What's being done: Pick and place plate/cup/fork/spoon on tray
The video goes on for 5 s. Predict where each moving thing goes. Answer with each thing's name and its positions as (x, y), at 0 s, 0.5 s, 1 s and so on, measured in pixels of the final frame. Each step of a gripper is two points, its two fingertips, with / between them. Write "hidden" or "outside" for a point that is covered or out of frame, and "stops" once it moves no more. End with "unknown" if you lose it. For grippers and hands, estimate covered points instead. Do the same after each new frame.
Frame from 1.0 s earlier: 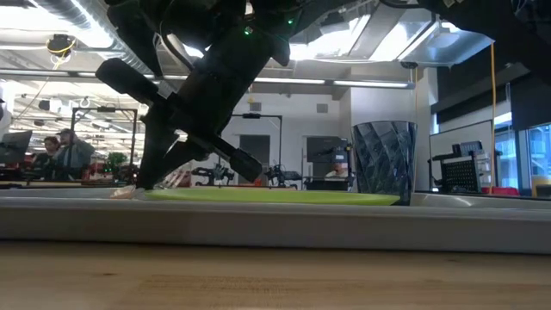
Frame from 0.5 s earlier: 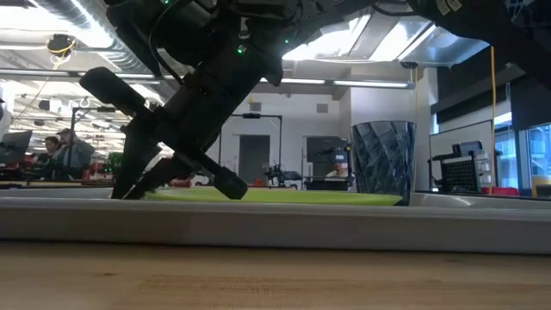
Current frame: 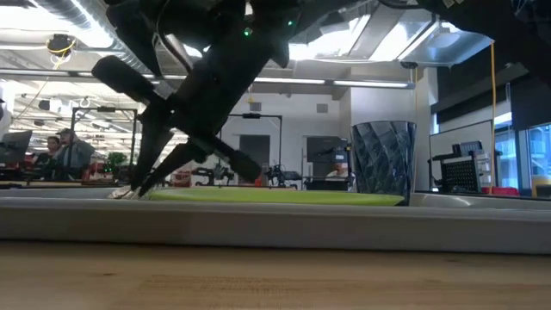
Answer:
robot's left gripper: (161, 75)/(160, 74) (160, 75)/(160, 74) (161, 75)/(161, 74) (162, 73)/(162, 73) (180, 54)/(180, 54) (166, 24)/(166, 24) outside outside outside (116, 3)/(116, 3) (140, 49)/(140, 49)
robot's right gripper: (132, 189)/(138, 192) (185, 134)/(188, 136) (250, 69)/(250, 69) (316, 33)/(316, 33) (369, 22)/(370, 22) (404, 27)/(404, 27) outside outside (428, 11)/(428, 11) (421, 30)/(421, 30) (420, 53)/(419, 53)

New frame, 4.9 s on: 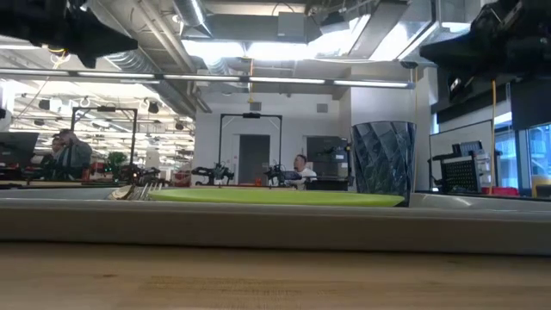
robot's left gripper: (136, 42)/(136, 42) (144, 65)/(144, 65) (154, 88)/(154, 88) (154, 97)/(154, 97) stops
robot's right gripper: (419, 50)/(419, 51) (423, 60)/(422, 60) (422, 63)/(422, 64) (420, 75)/(420, 75) (423, 92)/(423, 93) (425, 98)/(424, 99) stops

